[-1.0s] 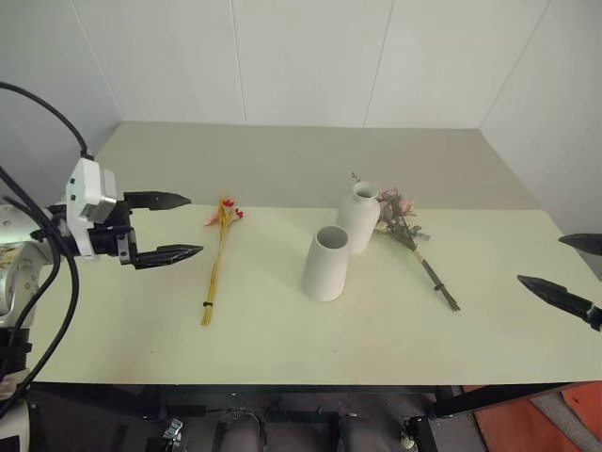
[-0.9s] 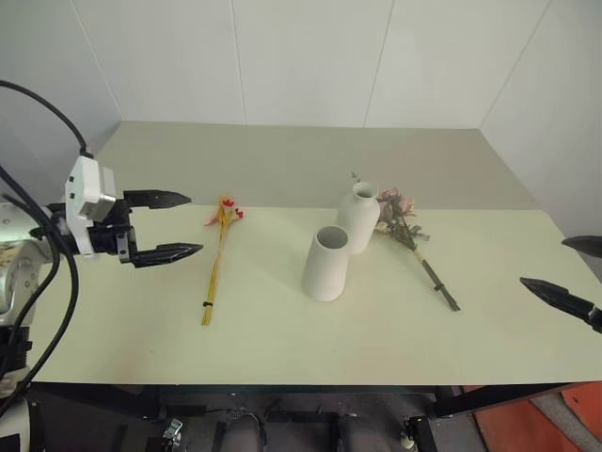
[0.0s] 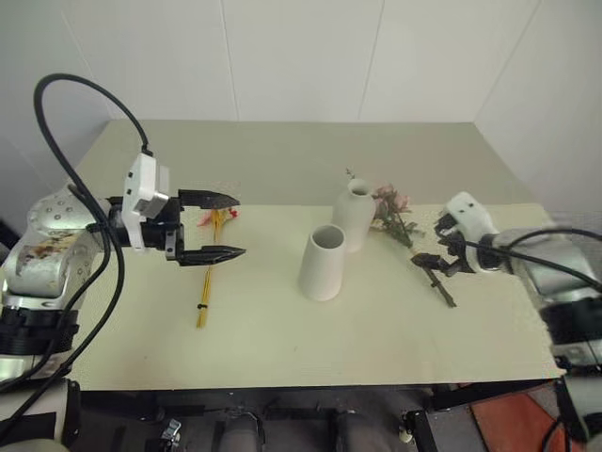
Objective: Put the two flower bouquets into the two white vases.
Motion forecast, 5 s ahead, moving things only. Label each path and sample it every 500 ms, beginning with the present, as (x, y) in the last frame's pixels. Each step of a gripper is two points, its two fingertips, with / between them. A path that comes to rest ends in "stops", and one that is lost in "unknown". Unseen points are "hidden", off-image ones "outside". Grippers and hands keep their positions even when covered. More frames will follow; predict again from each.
pink rose bouquet with green stems: (402, 232) (405, 229) (435, 108) (426, 21) (391, 49) (384, 67) (375, 94) (372, 117) (371, 119) (374, 119) (381, 121)
yellow bouquet with red flowers: (213, 253) (213, 253) (210, 254) (208, 255) (208, 255) (208, 255) (208, 255) (213, 253) (213, 253) (216, 252) (211, 119)
left gripper: (240, 203)/(246, 250) (240, 209)/(247, 257) (238, 212)/(245, 259) (234, 215)/(242, 261) (225, 219)/(234, 266) (221, 218)/(231, 262) (211, 215)/(229, 252) (198, 212)/(228, 233) (203, 250)/(231, 256) (211, 257)/(227, 261) (216, 128)/(226, 129)
right gripper: (435, 227)/(411, 259) (417, 225)/(409, 249) (426, 125)/(420, 133) (404, 55)/(397, 53) (372, 96)/(366, 94) (371, 118)/(362, 118) (385, 155)/(361, 166) (408, 196)/(374, 218) (430, 230)/(407, 266) (432, 234)/(408, 269) (455, 244)/(429, 277)

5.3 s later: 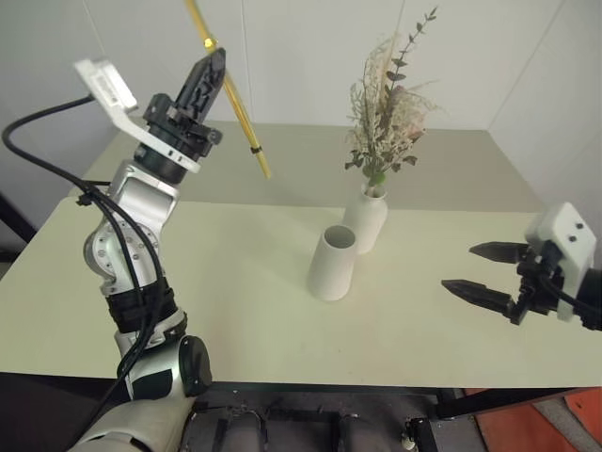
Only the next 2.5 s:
yellow bouquet with red flowers: (208, 40) (286, 73) (338, 96) (369, 124) (371, 146) (373, 168)
left gripper: (219, 51)/(225, 50) (294, 100)/(300, 100) (342, 140)/(347, 143) (327, 175)/(334, 184) (249, 180)/(261, 203) (171, 185)/(188, 221)
right gripper: (469, 250)/(441, 282) (503, 259)/(470, 293) (523, 255)/(483, 286) (533, 250)/(491, 280) (545, 249)/(504, 280) (557, 248)/(516, 280)

